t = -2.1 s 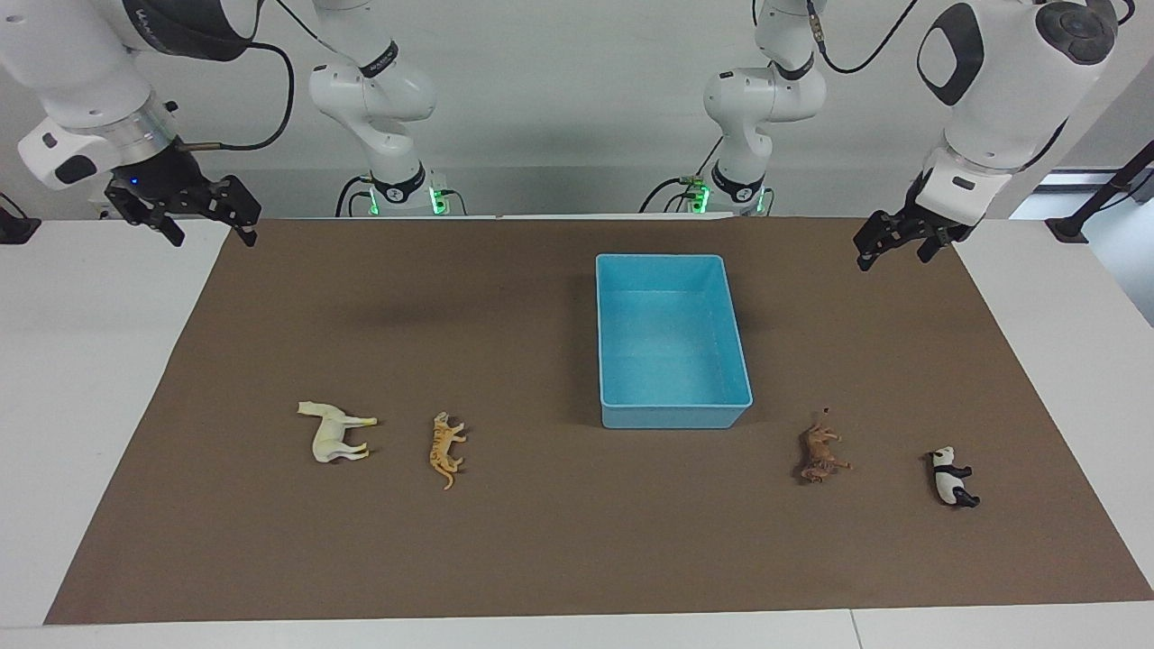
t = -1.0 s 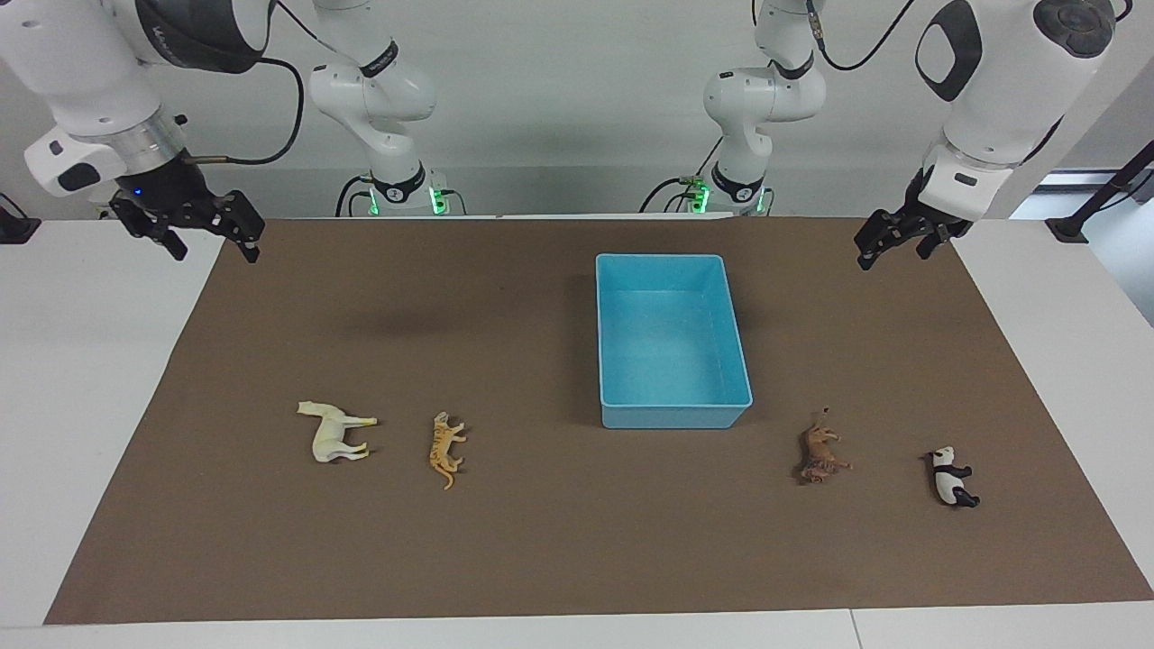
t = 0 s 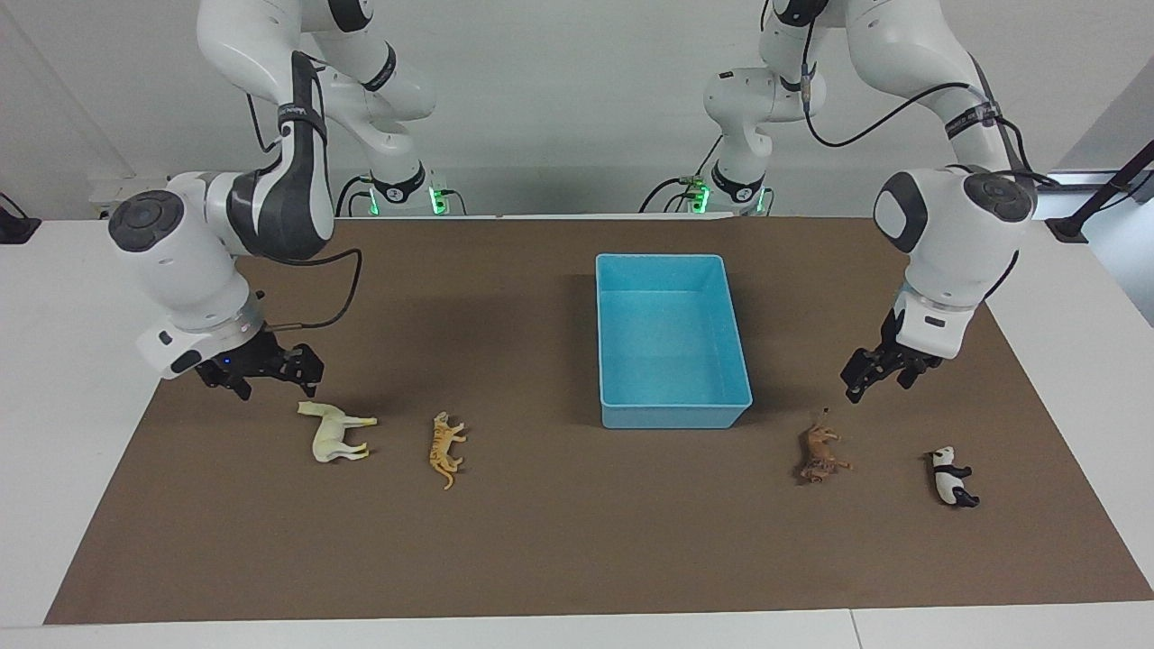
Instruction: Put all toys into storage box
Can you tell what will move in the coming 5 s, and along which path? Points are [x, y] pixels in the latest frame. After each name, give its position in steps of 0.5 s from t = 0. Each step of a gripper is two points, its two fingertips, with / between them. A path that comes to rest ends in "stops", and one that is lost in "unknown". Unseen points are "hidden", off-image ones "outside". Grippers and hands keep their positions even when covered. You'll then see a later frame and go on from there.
cream toy horse: [335, 433] [335, 433] [335, 433] [335, 433] [332, 435] [326, 437] [324, 440] [322, 441] [321, 437] [479, 373] [652, 315]
brown toy lion: [822, 452] [822, 452] [822, 452] [823, 453] [829, 445] [829, 404] [728, 357] [684, 347] [673, 344] stops
robot's left gripper: [858, 398]/[905, 384] [808, 439]/[855, 428] [800, 450]/[846, 440] [799, 452]/[837, 444] [812, 450]/[827, 446] [826, 394]/[842, 389] [684, 351]/[699, 345] [663, 339]/[699, 323] [798, 352]/[844, 336] [931, 384]/[981, 373] [943, 442]/[994, 431]
robot's right gripper: [248, 395]/[309, 393] [282, 430]/[338, 421] [296, 431]/[351, 419] [301, 437]/[355, 425] [299, 437]/[353, 426] [292, 441]/[346, 430] [287, 445]/[342, 437] [293, 452]/[340, 447] [304, 453]/[333, 450] [402, 354]/[437, 356] [637, 325]/[670, 322]

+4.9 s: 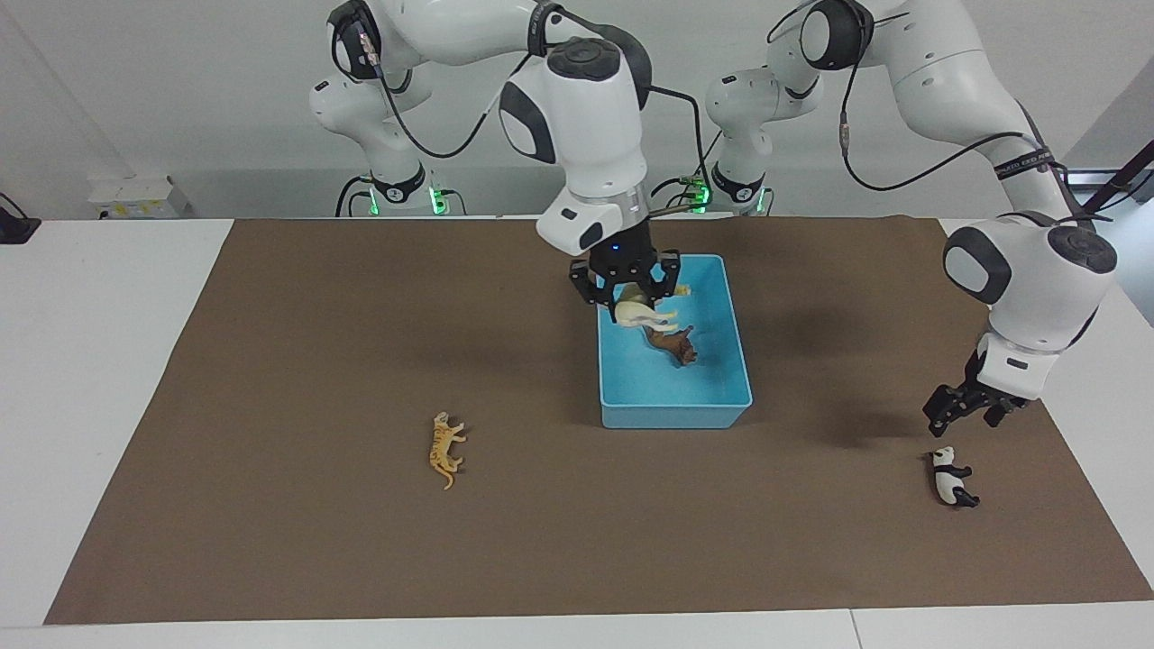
cream toy horse: [642, 308] [691, 348] [668, 383] stops
orange toy tiger: [445, 449] [445, 449] [445, 449] [445, 449] [445, 449] [445, 449] [445, 450] [441, 454] [469, 439] [573, 387] [676, 334]
brown toy lion: [673, 344] hidden [680, 326] stops
black and white toy panda: [952, 478] [952, 478] [952, 478] [961, 478] [959, 467] [911, 422] [769, 354] [671, 330] [675, 348] stops
robot's left gripper: [942, 433]/[993, 422] [939, 465]/[988, 454] [933, 480]/[980, 469] [948, 485]/[981, 478] [949, 483]/[969, 478] [926, 431]/[945, 423] [734, 367]/[752, 356] [665, 332]/[686, 319] [727, 333]/[771, 314] [817, 312]/[866, 298] [838, 291]/[891, 282]
robot's right gripper: [617, 320]/[651, 318] [670, 358]/[699, 355] [622, 346]/[679, 350] [480, 394]/[538, 405] [415, 433]/[468, 442] [418, 442]/[468, 450] [412, 452]/[462, 460] [416, 455]/[460, 460] [423, 458]/[453, 460] [454, 410]/[488, 413] [663, 342]/[699, 337]

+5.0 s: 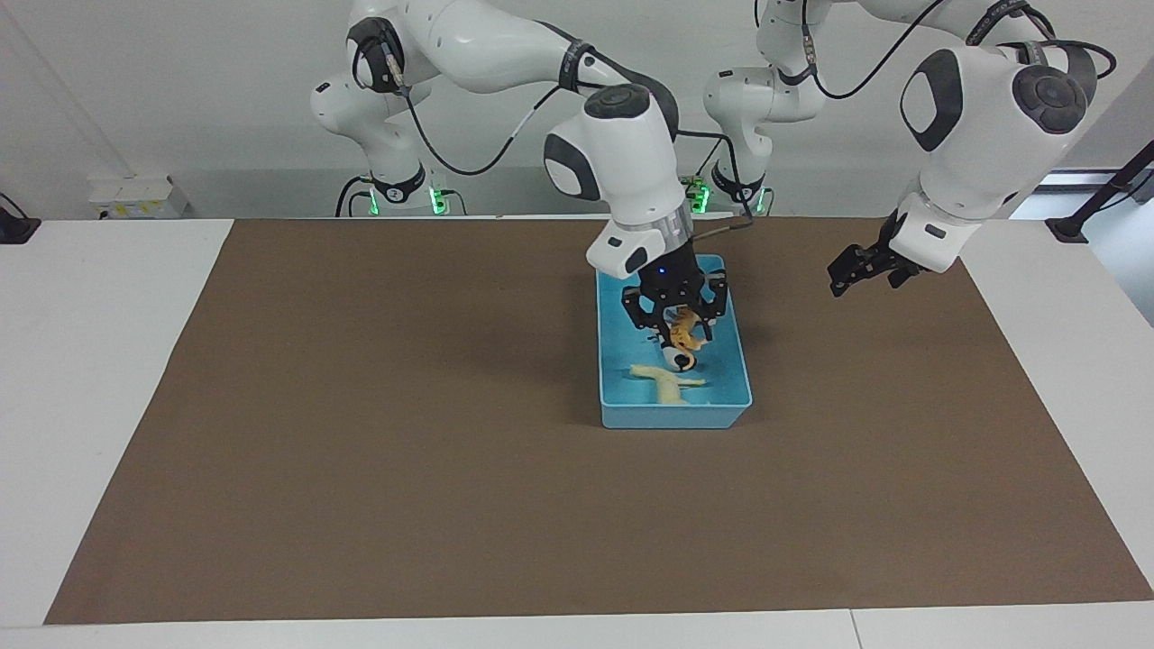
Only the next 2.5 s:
orange toy tiger: [685, 330] [692, 381] stops
robot's left gripper: [840, 291]/[893, 282] [848, 287]/[902, 280] [852, 257]/[908, 250] [849, 261]/[904, 256] [852, 269]/[908, 264] [855, 269]/[911, 264]
robot's right gripper: [670, 344]/[706, 339] [667, 340]/[726, 337] [522, 357]/[588, 360] [288, 375]/[358, 369] [268, 276]/[333, 272] [216, 258]/[284, 254]

